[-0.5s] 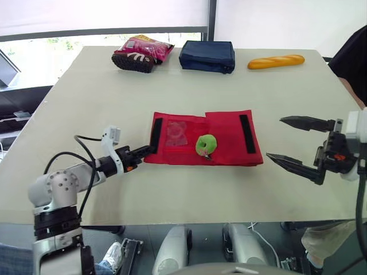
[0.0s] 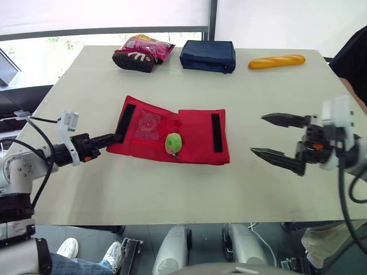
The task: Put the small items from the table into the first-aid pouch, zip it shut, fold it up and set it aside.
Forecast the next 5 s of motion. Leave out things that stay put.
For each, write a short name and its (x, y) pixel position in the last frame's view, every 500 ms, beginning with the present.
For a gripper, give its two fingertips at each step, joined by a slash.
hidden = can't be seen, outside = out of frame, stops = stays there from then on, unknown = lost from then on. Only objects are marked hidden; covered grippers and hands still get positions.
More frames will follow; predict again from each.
red first-aid pouch: (171, 134) (181, 131) (192, 128) (203, 130) (206, 132) (208, 133) (209, 134) (212, 135) (214, 136) (213, 135) (210, 136)
green plush donut: (173, 144) (182, 145) (190, 146) (197, 151) (199, 152) (200, 153) (202, 153) (204, 155) (206, 158) (204, 156) (202, 156)
left gripper: (120, 136)/(121, 139) (148, 125)/(148, 127) (175, 113)/(175, 116) (203, 118)/(203, 121) (213, 124)/(214, 129) (218, 129)/(220, 136) (223, 134)/(225, 142) (228, 142)/(229, 144) (229, 140)/(229, 142) (221, 99)/(222, 102) (197, 102)/(201, 114)
right gripper: (261, 117)/(250, 149) (234, 125)/(228, 143) (207, 133)/(205, 137) (211, 127)/(210, 129) (241, 124)/(236, 134) (276, 122)/(264, 142) (304, 122)/(287, 150) (304, 125)/(286, 153) (304, 128)/(286, 156) (303, 127)/(286, 155) (291, 125)/(276, 150)

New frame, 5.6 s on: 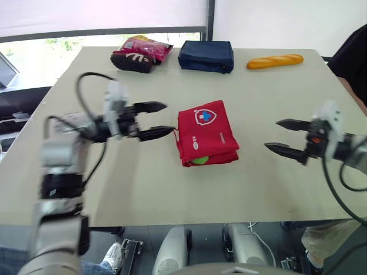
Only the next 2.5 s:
red first-aid pouch: (207, 136) (207, 135) (208, 134) (262, 99) (297, 103) (298, 103)
green plush donut: (199, 155) (199, 156) (200, 156) (241, 107) (274, 97) (274, 97)
left gripper: (167, 106)/(175, 128) (157, 104)/(166, 129) (147, 103)/(156, 131) (155, 82)/(164, 112) (159, 79)/(169, 106) (153, 97)/(163, 121)
right gripper: (276, 123)/(264, 144) (248, 128)/(242, 140) (220, 133)/(220, 135) (270, 103)/(269, 105) (305, 107)/(300, 108) (321, 127)/(298, 123)

